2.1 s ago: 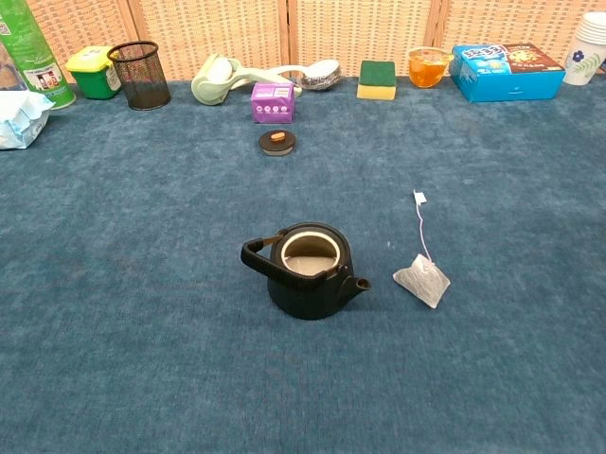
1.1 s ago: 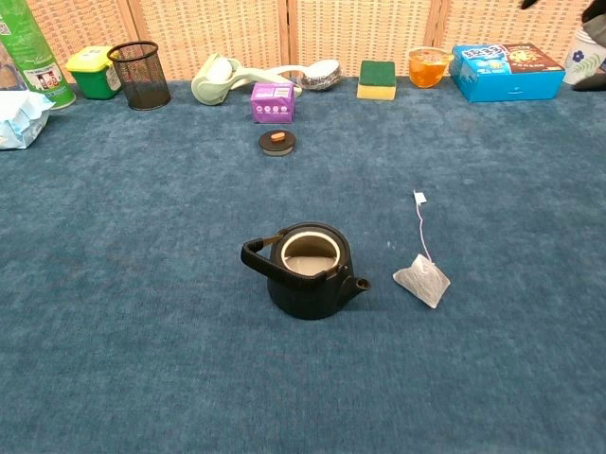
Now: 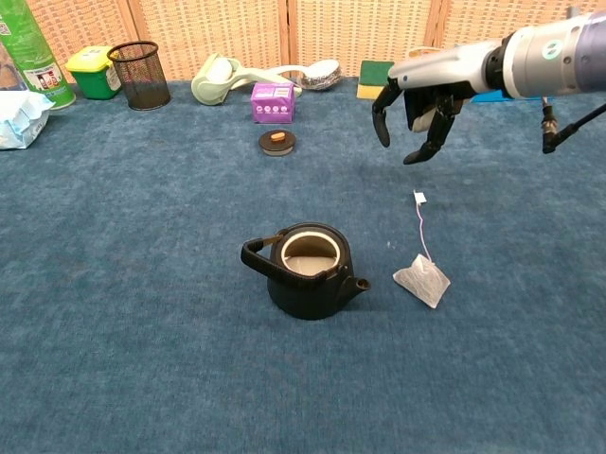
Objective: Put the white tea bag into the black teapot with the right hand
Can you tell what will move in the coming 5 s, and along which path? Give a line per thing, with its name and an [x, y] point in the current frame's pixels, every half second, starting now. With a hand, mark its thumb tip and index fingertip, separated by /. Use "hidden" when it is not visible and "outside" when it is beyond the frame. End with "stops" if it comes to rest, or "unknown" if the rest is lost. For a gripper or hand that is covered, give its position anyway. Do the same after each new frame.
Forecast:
five-fingered robot hand: [405, 162]/[386, 146] [419, 181]/[401, 165] [422, 192]/[406, 176] [419, 198]/[404, 183] [419, 201]/[408, 188] [420, 202]/[413, 192] [420, 202]/[417, 195] [418, 198]/[416, 194] [418, 199]/[416, 195] [415, 188]/[413, 184] [428, 148]/[426, 143]

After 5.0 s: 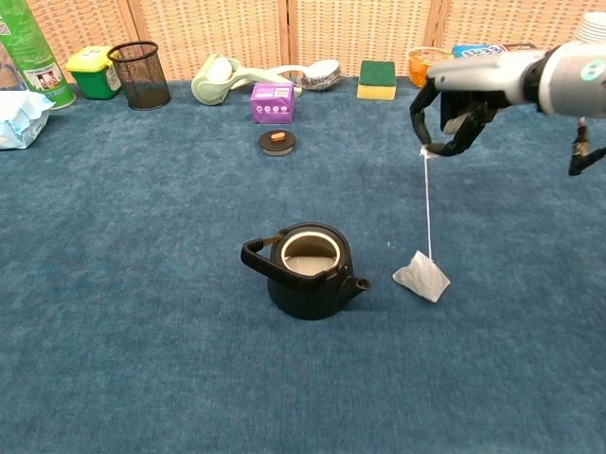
white tea bag: [422, 275] [420, 239] [422, 181] [417, 178] [386, 215] [357, 239] [341, 268] [354, 262] [354, 267] [339, 257] [308, 246]
five-fingered robot hand: [428, 148]/[426, 143] [455, 100]/[454, 94] [458, 51]/[458, 43] [461, 23]/[460, 14] [429, 16]/[428, 7] [397, 29]/[395, 19] [374, 57]/[372, 47] [358, 90]/[355, 82] [344, 102]/[341, 95] [329, 89]/[326, 81] [319, 93]/[317, 86]

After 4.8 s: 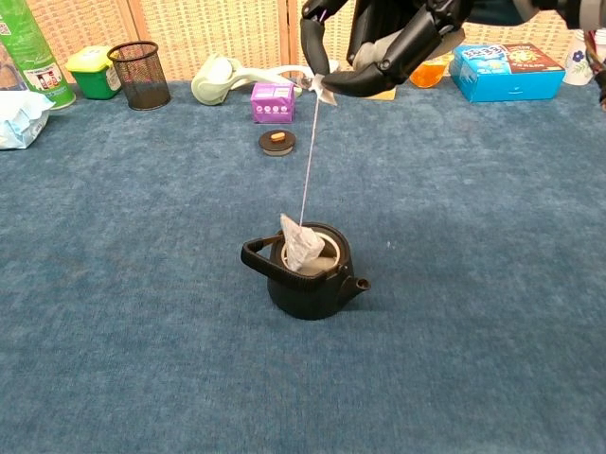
white tea bag: [301, 243] [318, 250] [312, 253] stops
five-fingered robot hand: [323, 82]/[321, 75] [312, 110]/[311, 102] [322, 125]/[320, 118] [335, 156]/[333, 150] [380, 153]/[378, 148] [415, 163]/[382, 146] [429, 151]/[378, 120] [435, 142]/[385, 131] [431, 163]/[386, 187] [401, 195]/[354, 218] [374, 220]/[328, 241]

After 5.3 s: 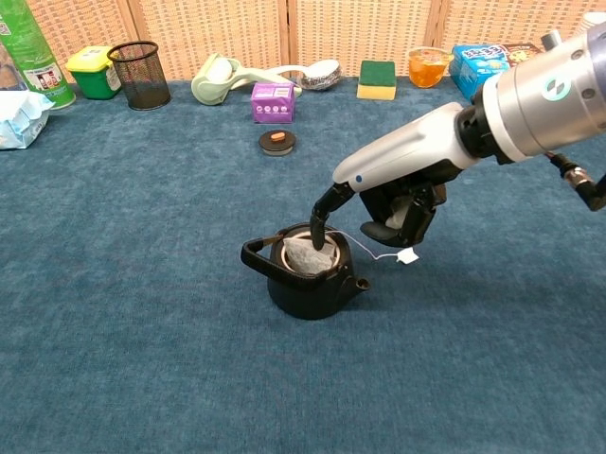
white tea bag: [310, 255] [309, 257] [309, 257] [311, 261] [319, 266] stops
five-fingered robot hand: [362, 228]/[318, 249] [360, 238]/[318, 257] [347, 234]/[305, 255] [341, 240]/[303, 261] [364, 240]/[324, 259] [366, 235]/[323, 253] [372, 190]/[326, 207] [411, 124]/[359, 125] [468, 69]/[413, 40] [556, 86]/[505, 29] outside

